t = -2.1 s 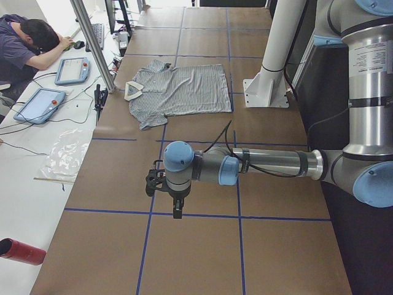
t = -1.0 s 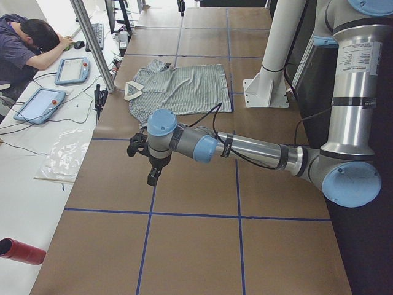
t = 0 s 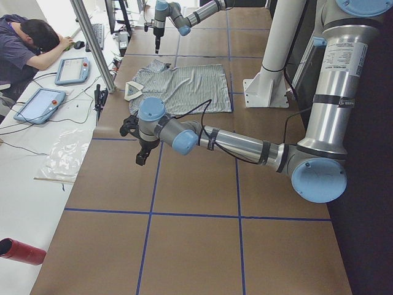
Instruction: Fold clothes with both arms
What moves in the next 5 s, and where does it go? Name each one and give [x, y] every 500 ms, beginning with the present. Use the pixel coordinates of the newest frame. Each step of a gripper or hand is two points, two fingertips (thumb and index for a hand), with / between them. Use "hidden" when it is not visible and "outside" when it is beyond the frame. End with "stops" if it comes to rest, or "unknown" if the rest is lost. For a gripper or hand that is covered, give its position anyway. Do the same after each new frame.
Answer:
robot's left gripper: [143, 163]/[154, 146] [143, 161]/[153, 145] [143, 160]/[153, 144] [142, 159]/[152, 143] [140, 156]/[151, 140] [140, 156]/[150, 140] [140, 156]/[150, 140] [140, 149]/[150, 133] [147, 126]/[152, 112] [149, 123]/[149, 110] [140, 130]/[140, 118]
robot's right gripper: [158, 54]/[158, 49] [157, 62]/[157, 56] [157, 64]/[157, 58] [156, 63]/[157, 60] [154, 62]/[154, 62] [154, 63]/[154, 63] [152, 74]/[152, 73] [151, 76]/[151, 70] [153, 67]/[153, 60] [158, 55]/[155, 48] [160, 51]/[158, 45]

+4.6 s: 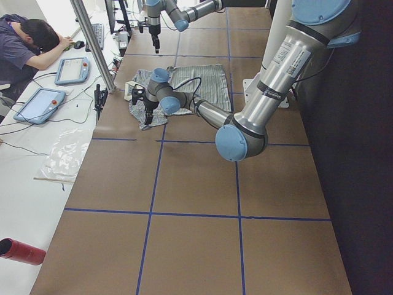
robot's left gripper: [147, 124]/[147, 112] [140, 131]/[140, 119] [144, 132]/[144, 121] [146, 131]/[145, 123] [145, 124]/[145, 124] [147, 107]/[147, 107] [152, 98]/[151, 97] [152, 97]/[150, 87] [165, 95]/[164, 84] [181, 96]/[181, 83] [188, 92]/[188, 79]
robot's right gripper: [158, 54]/[156, 47] [160, 51]/[158, 45] [160, 51]/[158, 45] [160, 51]/[158, 45] [160, 51]/[158, 45] [162, 52]/[159, 46] [162, 52]/[160, 46] [162, 52]/[160, 46] [165, 51]/[164, 45] [190, 57]/[190, 51] [209, 66]/[209, 59]

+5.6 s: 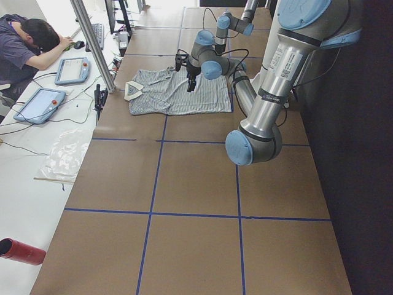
human hand on the left: [69, 44]/[75, 42] [69, 44]/[75, 42] [69, 43]/[75, 41] [69, 43]/[74, 41] [67, 41]/[72, 39] [55, 36]/[60, 33] [19, 22]/[22, 14] [15, 22]/[16, 13] [20, 25]/[19, 16] stops
robot's left gripper: [189, 92]/[188, 79] [189, 92]/[189, 79] [189, 91]/[189, 78] [194, 93]/[192, 80] [224, 101]/[217, 91] [232, 110]/[225, 101] [233, 113]/[225, 104] stops
robot's right gripper: [218, 69]/[218, 63] [220, 68]/[221, 63] [221, 66]/[221, 66] [220, 65]/[220, 65] [218, 62]/[218, 62] stops

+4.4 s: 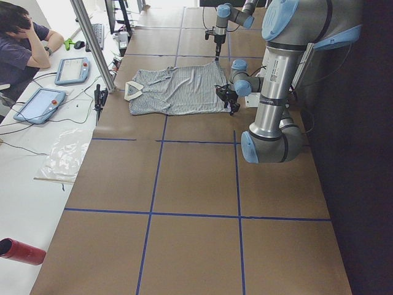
striped polo shirt: [180, 90] [180, 90] [180, 90] [180, 90] [180, 90] [180, 90] [180, 90] [185, 89] [192, 88] [197, 88] [188, 90]
robot's left gripper: [231, 115]/[226, 108] [231, 113]/[226, 107] [231, 112]/[226, 107] [231, 113]/[226, 108] [231, 114]/[226, 108] [229, 112]/[228, 110] [229, 106]/[229, 106] [233, 100]/[233, 99] [243, 96]/[243, 96] [243, 95]/[243, 94] [219, 94]/[219, 94]
robot's right gripper: [217, 61]/[217, 61] [217, 60]/[217, 60] [217, 60]/[217, 60] [217, 60]/[217, 60] [217, 61]/[217, 60] [217, 60]/[217, 60] [217, 59]/[217, 59] [222, 54]/[222, 54] [236, 49]/[236, 49] [234, 49]/[234, 48] [206, 48]/[206, 48]

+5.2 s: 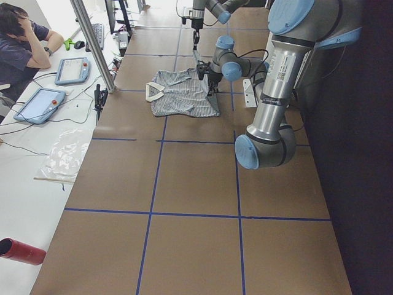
striped polo shirt: [185, 91] [179, 92] stops
human hand on the left: [20, 26]/[18, 17] [20, 26]/[19, 17] [21, 25]/[20, 16] [22, 25]/[20, 16] [22, 25]/[21, 16] [23, 25]/[22, 16] [24, 25]/[22, 17] [25, 25]/[23, 17] [24, 25]/[23, 17] [18, 24]/[18, 14] [12, 23]/[13, 12]
robot's left gripper: [210, 96]/[210, 96] [182, 100]/[182, 100] [164, 108]/[164, 108] [159, 111]/[159, 111] [159, 108]/[159, 108] [160, 109]/[159, 104] [164, 108]/[163, 96] [167, 106]/[166, 94] stops
robot's right gripper: [196, 50]/[196, 50] [173, 57]/[173, 57] [162, 62]/[162, 61] [159, 62]/[159, 62] [158, 63]/[158, 63] [159, 65]/[159, 64] [163, 64]/[165, 59] [182, 65]/[185, 60] [192, 72]/[194, 65] [193, 72]/[195, 67] [195, 69]/[195, 69]

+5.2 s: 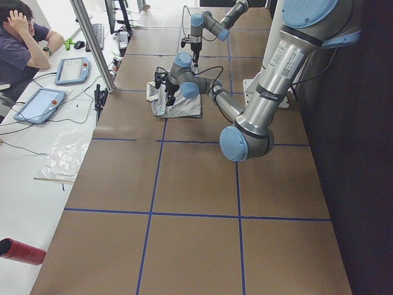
striped polo shirt: [176, 92] [198, 84] [214, 78] [214, 79] [213, 79] [212, 79] [211, 79] [211, 79] [211, 79] [204, 83] [197, 87]
human hand on the left: [10, 22]/[11, 12] [24, 24]/[23, 15] [37, 27]/[33, 19] [41, 31]/[37, 25] [45, 34]/[42, 30] [47, 36]/[45, 31] [46, 36]/[44, 31] [47, 36]/[45, 32] stops
robot's left gripper: [168, 106]/[167, 93] [168, 105]/[167, 92] [168, 104]/[167, 91] [187, 102]/[184, 90] [220, 101]/[212, 92] [225, 104]/[217, 96] [223, 105]/[216, 97] [222, 105]/[215, 97] [216, 102]/[216, 101] [206, 101]/[206, 101] [181, 104]/[181, 104]
robot's right gripper: [196, 67]/[196, 67] [217, 63]/[217, 63] [247, 60]/[247, 59] [239, 61]/[240, 57] [218, 58]/[221, 53] [213, 57]/[216, 53] [213, 57]/[216, 52] [213, 56]/[216, 52] [213, 56]/[216, 52] [213, 55]/[216, 51] [212, 53]/[215, 49]

